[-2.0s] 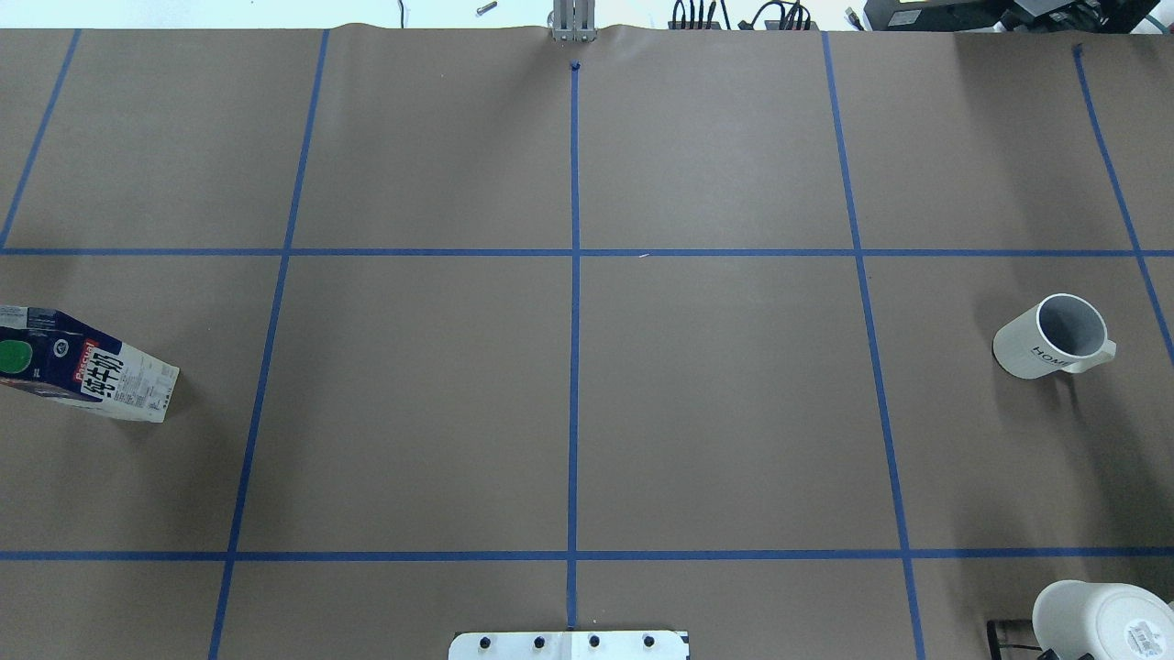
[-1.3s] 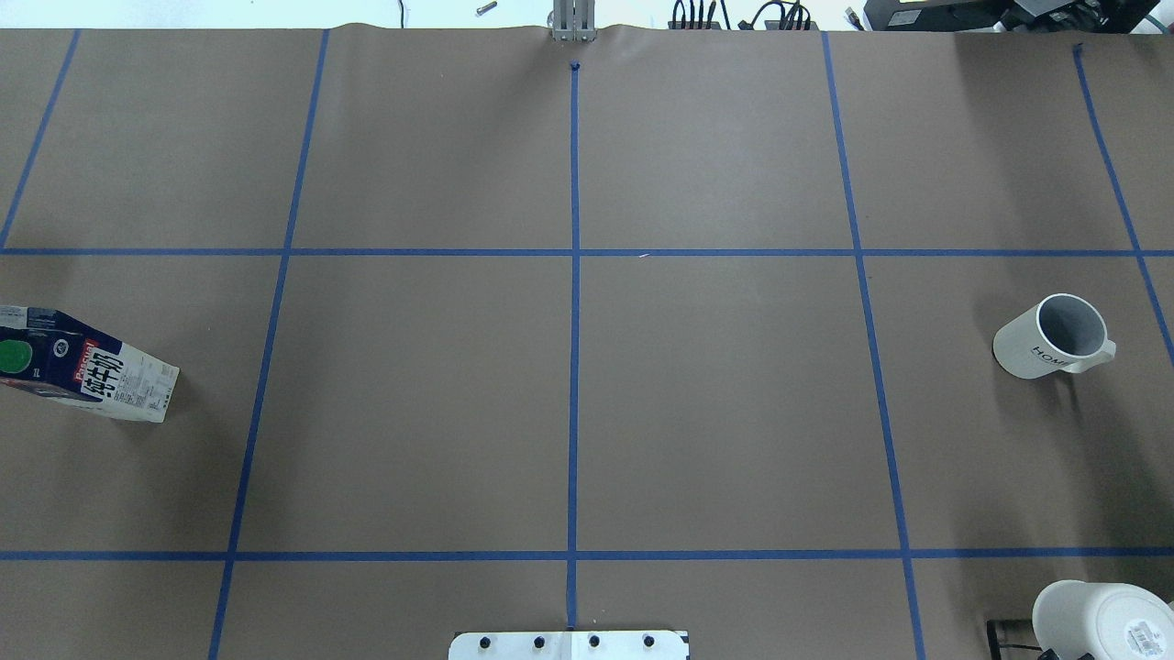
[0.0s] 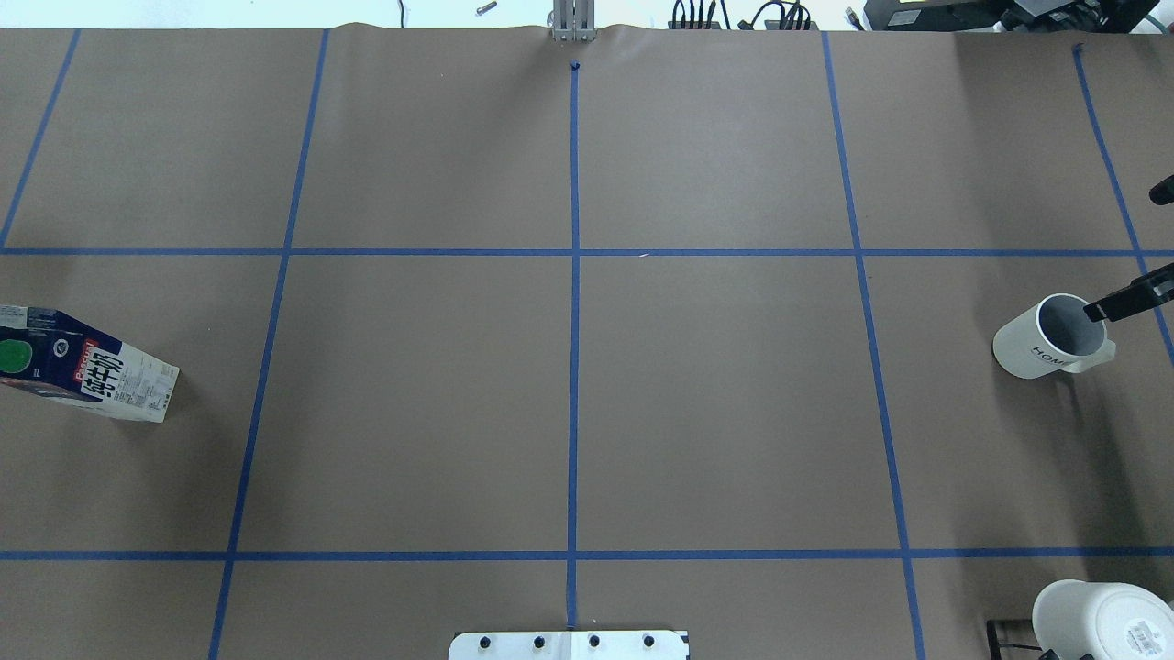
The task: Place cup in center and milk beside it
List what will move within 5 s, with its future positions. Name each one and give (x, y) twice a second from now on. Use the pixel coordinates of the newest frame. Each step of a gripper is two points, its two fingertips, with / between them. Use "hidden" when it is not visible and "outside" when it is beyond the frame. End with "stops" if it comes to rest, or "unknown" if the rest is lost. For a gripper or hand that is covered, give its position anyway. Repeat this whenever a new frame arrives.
white mug with handle: (1051, 337) (1051, 337) (1052, 330) (985, 315) (885, 304) (773, 307) (660, 311) (591, 316) (579, 323) stops
robot's right gripper: (1092, 312)/(1146, 285) (1083, 317)/(1134, 288) (1073, 315)/(1102, 297) (1059, 289)/(1062, 288) (884, 282)/(887, 281) (692, 273)/(695, 273) (632, 289)/(635, 288) (610, 303)/(613, 302) (597, 310)/(608, 308) (573, 307)/(638, 294) (662, 274)/(737, 263)

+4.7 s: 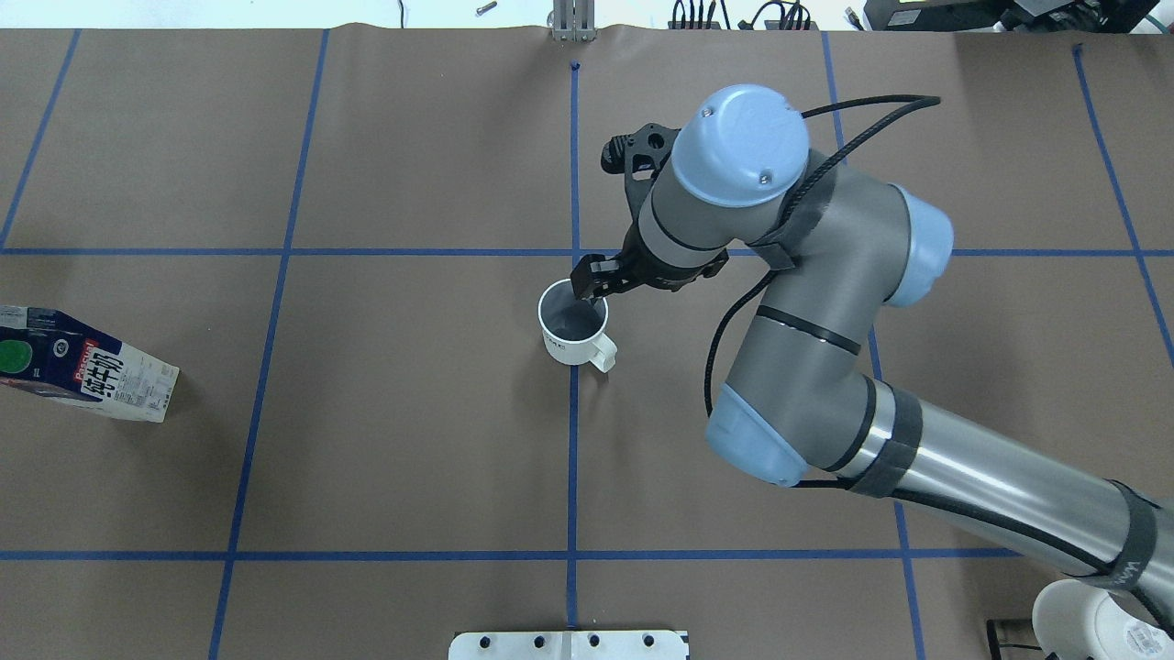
blue and white milk carton: (83, 365) (83, 365) (83, 365) (83, 365) (83, 365) (83, 365) (83, 365) (83, 365) (83, 365) (87, 364) (109, 348)
robot's left gripper: outside outside outside/(12, 168) outside/(40, 195) outside outside outside outside/(22, 295) outside/(38, 309) (10, 383)/(50, 323) (28, 369)/(64, 313)
robot's right gripper: (600, 296)/(672, 283) (710, 266)/(785, 257) (761, 268)/(836, 261) (779, 270)/(854, 262) (783, 269)/(858, 262) (784, 271)/(859, 263) (784, 278)/(859, 269) stops

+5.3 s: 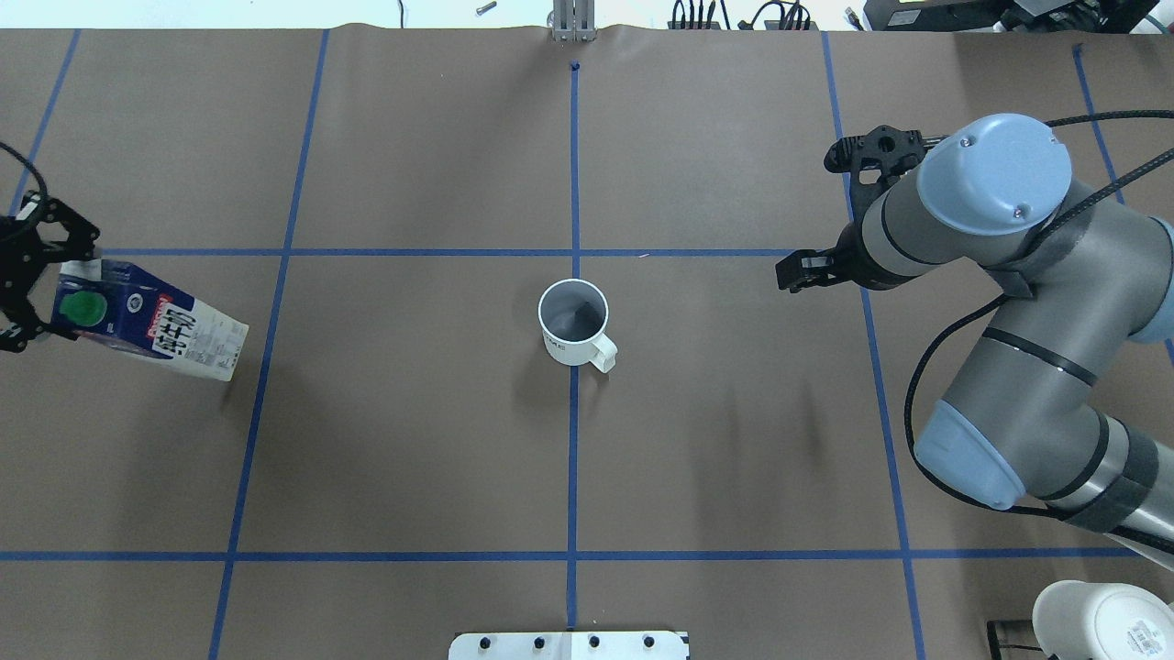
blue and white milk carton: (149, 319) (308, 269) (417, 255) (464, 262) (484, 277) (488, 279) (488, 282) (482, 282) stops
robot's left gripper: (85, 326)/(121, 269) (254, 266)/(285, 209) (390, 265)/(411, 209) (424, 262)/(444, 209) (446, 281)/(467, 228) (450, 284)/(471, 233) (450, 287)/(471, 235) (444, 292)/(473, 224) (420, 290)/(451, 215) (293, 226)/(339, 153) (97, 156)/(181, 119)
robot's right gripper: (795, 285)/(870, 276) (852, 280)/(928, 270) (996, 260)/(1074, 246) (1055, 265)/(1134, 248) (1060, 268)/(1139, 251) (1060, 268)/(1138, 252) (1059, 268)/(1138, 252) (1058, 267)/(1137, 250) (1058, 262)/(1137, 245) (1081, 247)/(1163, 234) (1094, 249)/(1172, 238)

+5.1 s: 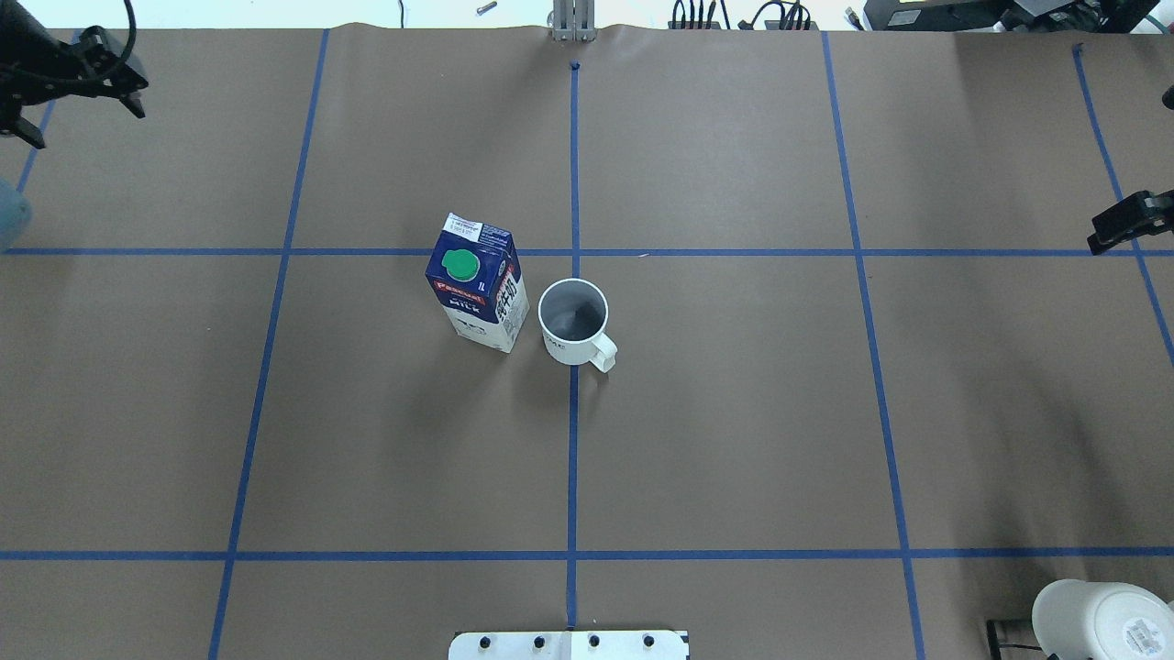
robot's left gripper: (49, 141)/(139, 113) outside outside outside outside outside outside outside outside outside outside
robot's right gripper: (1097, 247)/outside (1105, 241)/outside (1124, 245)/outside (1165, 231)/outside outside outside outside outside outside stops

